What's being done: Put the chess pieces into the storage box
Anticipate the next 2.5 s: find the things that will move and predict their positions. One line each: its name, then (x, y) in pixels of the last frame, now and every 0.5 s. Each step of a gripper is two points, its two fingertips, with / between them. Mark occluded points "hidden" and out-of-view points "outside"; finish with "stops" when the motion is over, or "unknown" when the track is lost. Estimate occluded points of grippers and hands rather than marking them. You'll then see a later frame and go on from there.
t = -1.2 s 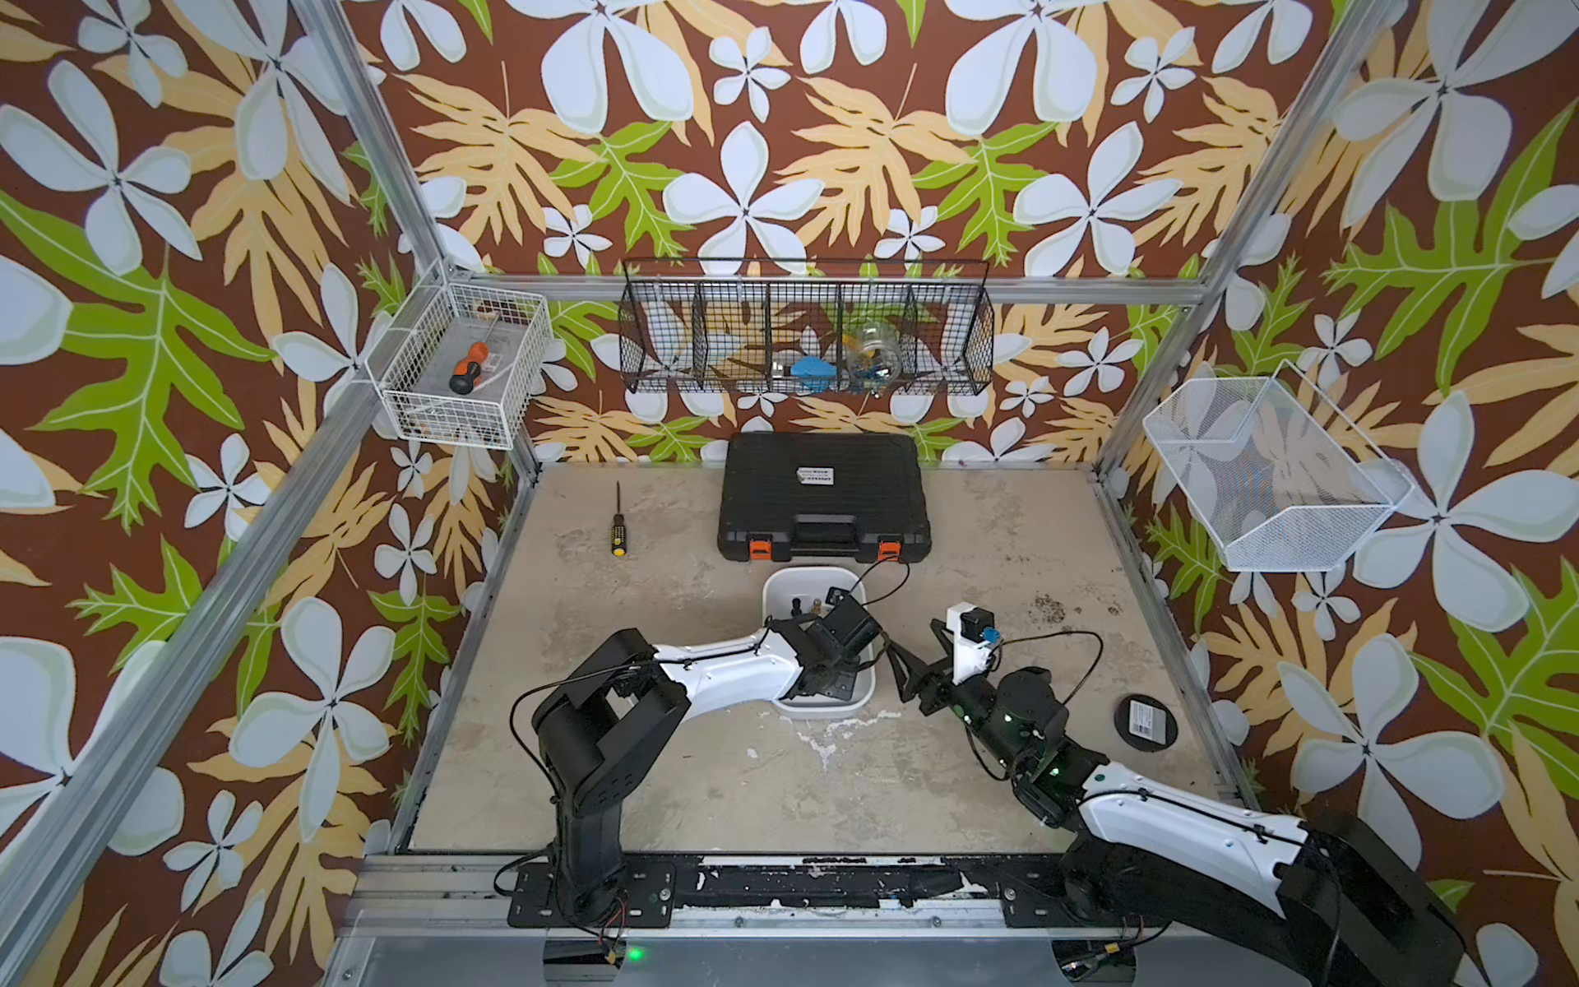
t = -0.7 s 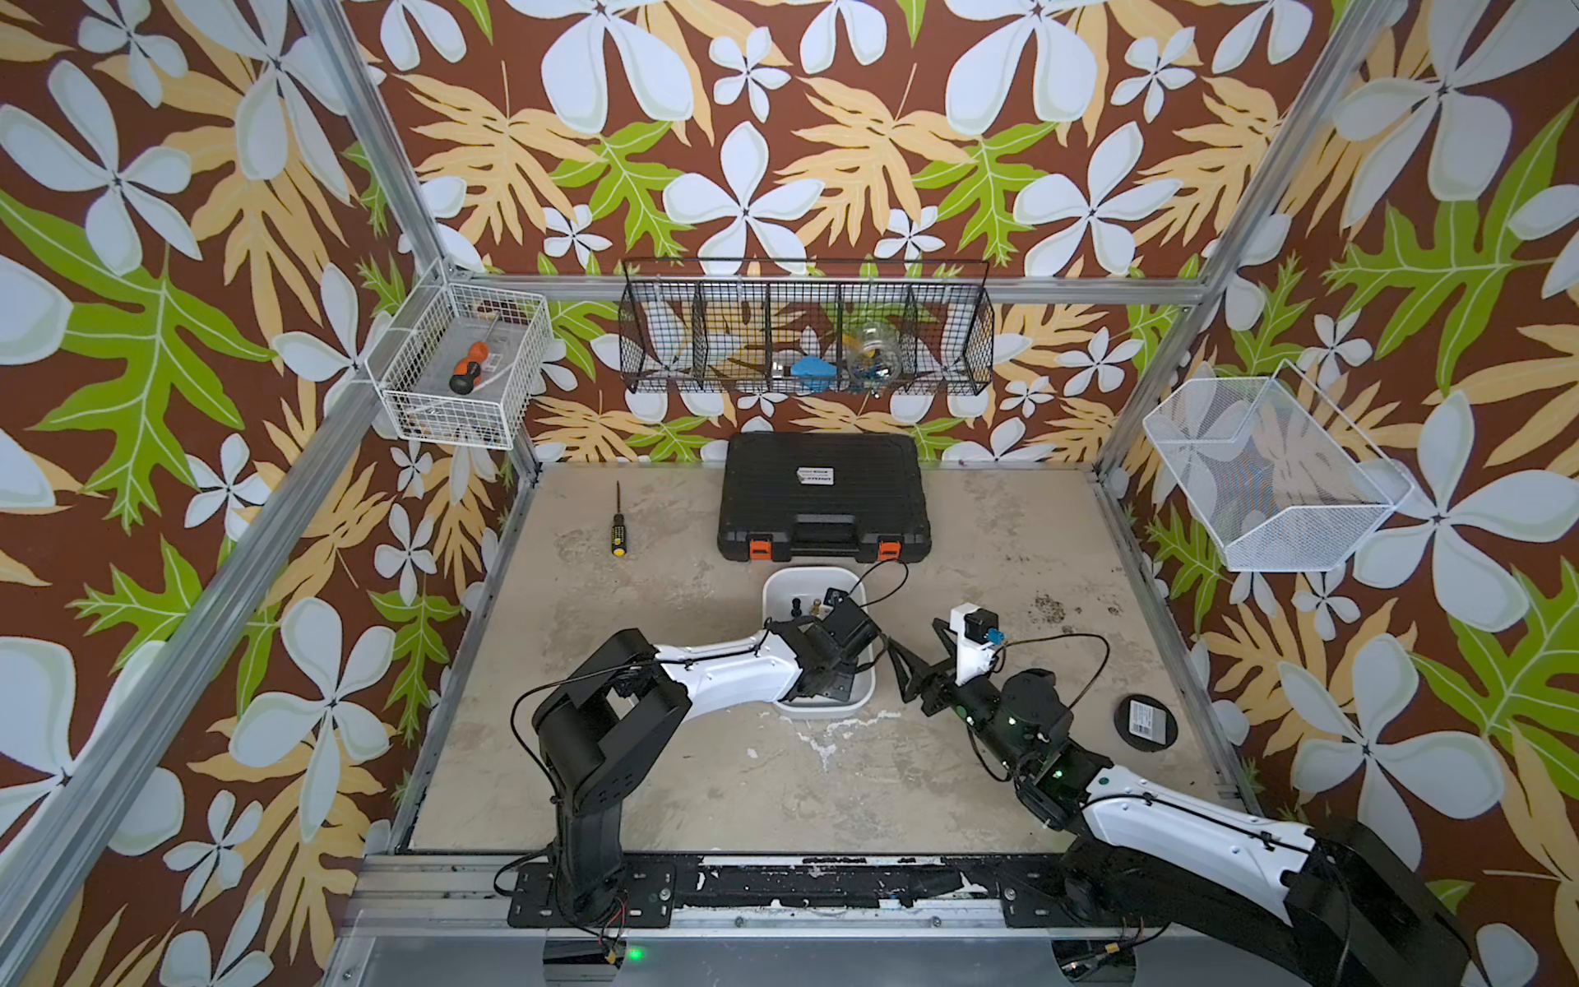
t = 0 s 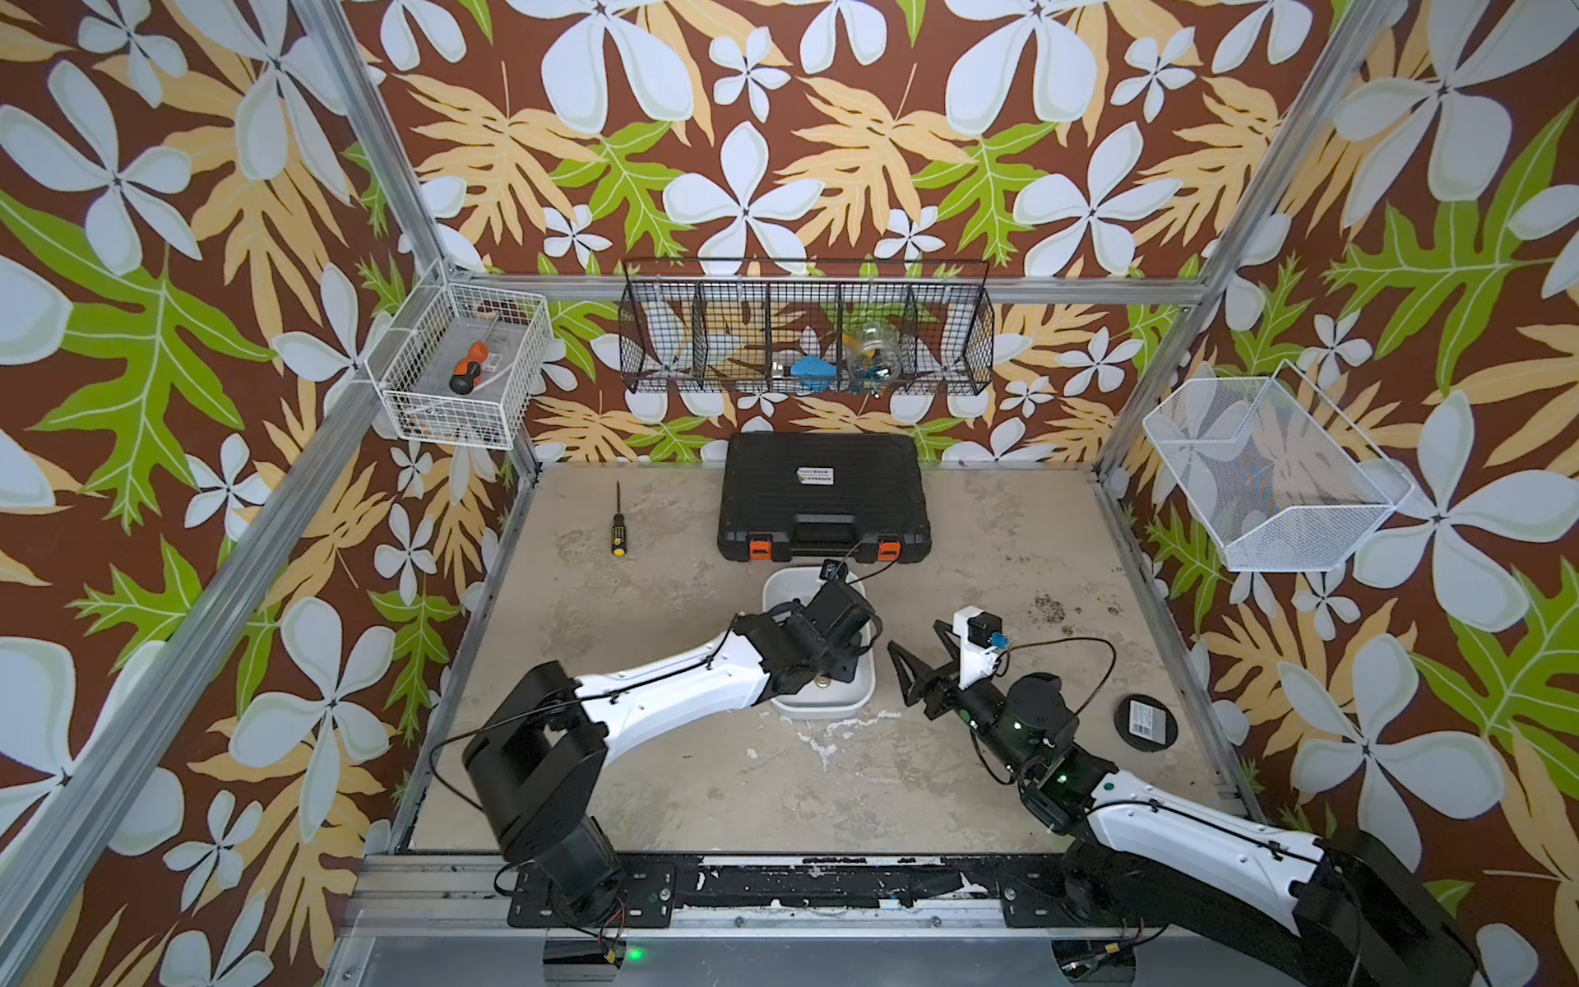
left gripper: (812, 624)/(851, 649) (676, 637)/(732, 633) (540, 649)/(612, 617) (546, 637)/(621, 608) (560, 619)/(638, 598) (577, 602)/(656, 590)
right gripper: (888, 644)/(938, 622) (949, 626)/(1012, 621) (1009, 607)/(1086, 619) (1016, 611)/(1087, 619) (1012, 604)/(1085, 611) (1002, 592)/(1081, 600)

